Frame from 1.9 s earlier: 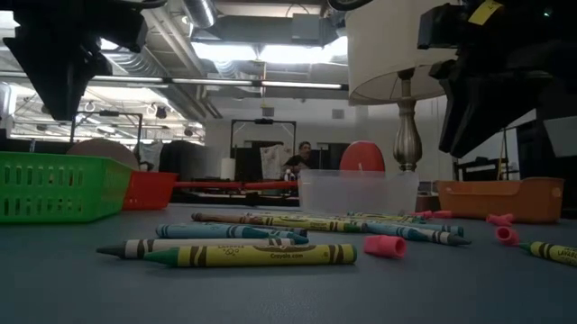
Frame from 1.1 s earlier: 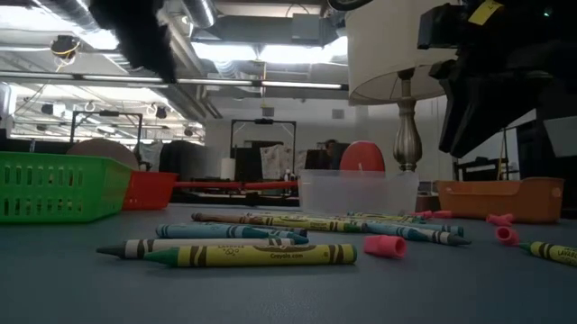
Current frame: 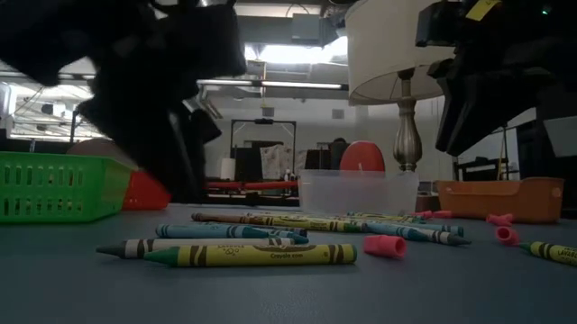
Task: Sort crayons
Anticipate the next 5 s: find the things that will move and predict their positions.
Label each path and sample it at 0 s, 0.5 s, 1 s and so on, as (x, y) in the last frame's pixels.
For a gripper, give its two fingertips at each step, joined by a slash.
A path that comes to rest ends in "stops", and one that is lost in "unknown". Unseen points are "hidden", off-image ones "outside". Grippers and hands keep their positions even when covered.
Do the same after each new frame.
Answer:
blue crayon: (231, 233) (223, 234) (215, 235) (202, 223) (158, 156) (50, 58) hidden hidden hidden hidden hidden
robot's left gripper: (201, 207)/(185, 202) (179, 241)/(158, 242) (177, 241)/(170, 242) (174, 237)/(173, 237) (132, 155)/(130, 154) outside outside outside outside outside (103, 69)/(95, 59)

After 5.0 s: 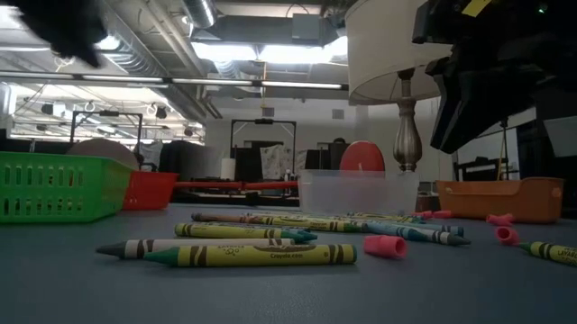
blue crayon: (248, 229) (248, 229) (248, 229) (248, 229) (248, 229) (248, 229) (249, 227) (247, 222) (171, 134) (62, 93) (8, 102)
robot's left gripper: (103, 69)/(95, 59) (219, 97)/(215, 91) (247, 190)/(241, 189) (240, 223)/(234, 224) (234, 224)/(227, 225) (231, 228)/(225, 230) (227, 236)/(222, 238) (224, 234)/(224, 234) (160, 128)/(159, 127) (14, 71)/(13, 70) outside
robot's right gripper: (442, 151)/(434, 147) (442, 151)/(434, 147) (442, 151)/(434, 147) (439, 149)/(431, 146) (439, 149)/(431, 146) (439, 149)/(431, 146) (435, 147)/(427, 144) (434, 145)/(426, 143) (435, 143)/(427, 142) (433, 142)/(425, 141) (419, 130)/(411, 131)

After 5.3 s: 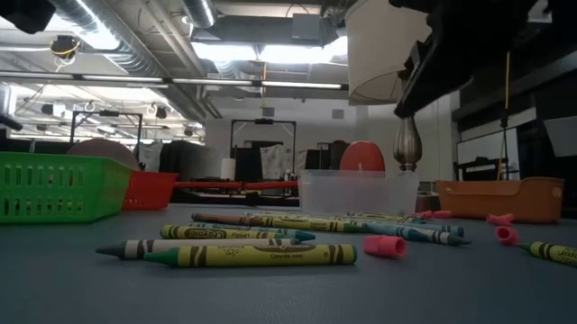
gray crayon: (422, 235) (422, 235) (422, 235) (422, 235) (421, 235) (420, 234) (419, 234) (418, 234) (415, 234) (408, 233) (396, 215)
blue crayon: (384, 229) (384, 229) (384, 229) (384, 230) (382, 230) (380, 230) (378, 230) (377, 230) (368, 231) (345, 234) (341, 234)
green crayon with yellow wrapper: (311, 224) (311, 224) (311, 224) (310, 224) (307, 225) (304, 225) (301, 226) (298, 226) (293, 226) (286, 226) (284, 226)
robot's left gripper: outside outside outside outside (20, 111)/(17, 105) (32, 108)/(30, 102) (52, 102)/(51, 95) (103, 84)/(103, 78) (149, 68)/(149, 62) (155, 72)/(157, 66) (155, 72)/(157, 66)
robot's right gripper: (404, 104)/(397, 112) (391, 77)/(385, 91) (387, 76)/(387, 93) (391, 144)/(393, 155) (400, 190)/(402, 196) (426, 223)/(425, 225) (428, 248)/(427, 247) (431, 257)/(431, 254) (435, 259)/(434, 256) (437, 259)/(437, 259) (419, 229)/(419, 229)

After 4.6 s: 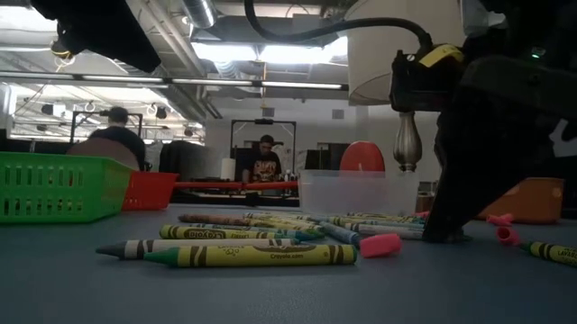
gray crayon: (407, 233) (393, 211) (347, 130) (343, 148) (344, 154) hidden hidden hidden hidden hidden hidden
robot's left gripper: (155, 72)/(157, 66) (155, 72)/(157, 66) (164, 75)/(164, 71) (182, 92)/(182, 89) (204, 90)/(200, 84) (200, 69)/(192, 58) (213, 90)/(204, 80) (209, 187)/(199, 183) (204, 232)/(192, 232) (197, 250)/(185, 251) (193, 251)/(189, 252)
robot's right gripper: (436, 258)/(436, 257) (410, 208)/(410, 208) (360, 134)/(361, 134) (353, 151)/(353, 151) (353, 156)/(354, 155) stops

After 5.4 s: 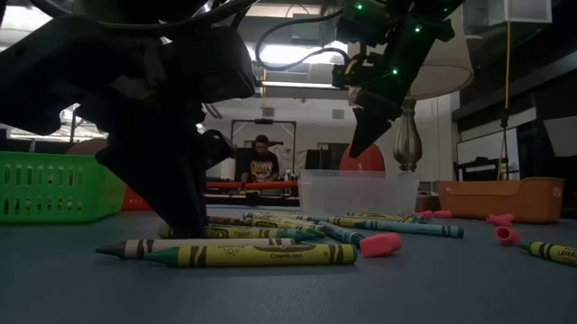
green crayon with yellow wrapper: (234, 233) (202, 141) (144, 107) hidden hidden hidden hidden hidden hidden hidden hidden
blue crayon: (409, 229) (409, 229) (409, 229) (409, 229) (409, 229) (409, 229) (409, 229) (409, 229) (408, 229) (400, 223) (372, 194)
robot's left gripper: (190, 245)/(190, 245) (175, 147)/(175, 146) (138, 96)/(137, 95) (66, 126)/(66, 125) (48, 156)/(48, 156) (63, 158)/(63, 158) (77, 156)/(77, 156) (79, 155)/(80, 155) (93, 152)/(94, 152) (133, 136)/(135, 132) (182, 90)/(181, 82)
robot's right gripper: (352, 157)/(355, 154) (352, 157)/(355, 154) (352, 157)/(355, 155) (353, 157)/(354, 157) (365, 148)/(361, 150) (386, 139)/(381, 145) (439, 193)/(429, 194) (437, 220)/(432, 220) (446, 255)/(442, 250) (445, 256)/(444, 255) (414, 213)/(413, 213)

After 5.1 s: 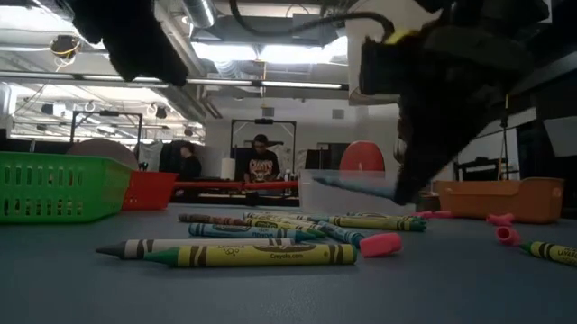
blue crayon: (366, 188) (258, 79) (244, 24) (243, 22) (237, 20) (209, 11) hidden hidden hidden hidden hidden
robot's left gripper: (187, 84)/(185, 76) (199, 65)/(195, 56) (235, 23)/(233, 11) (243, 10)/(242, 4) (243, 9)/(242, 7) (176, 4)/outside outside outside outside outside outside
robot's right gripper: (396, 198)/(395, 198) (274, 94)/(274, 95) (248, 38)/(249, 40) (248, 37)/(249, 40) (247, 35)/(249, 40) (270, 76)/(270, 87) (308, 132)/(305, 137) (318, 143)/(314, 147) (352, 178)/(348, 177) (362, 196)/(361, 192) (363, 219)/(363, 212)

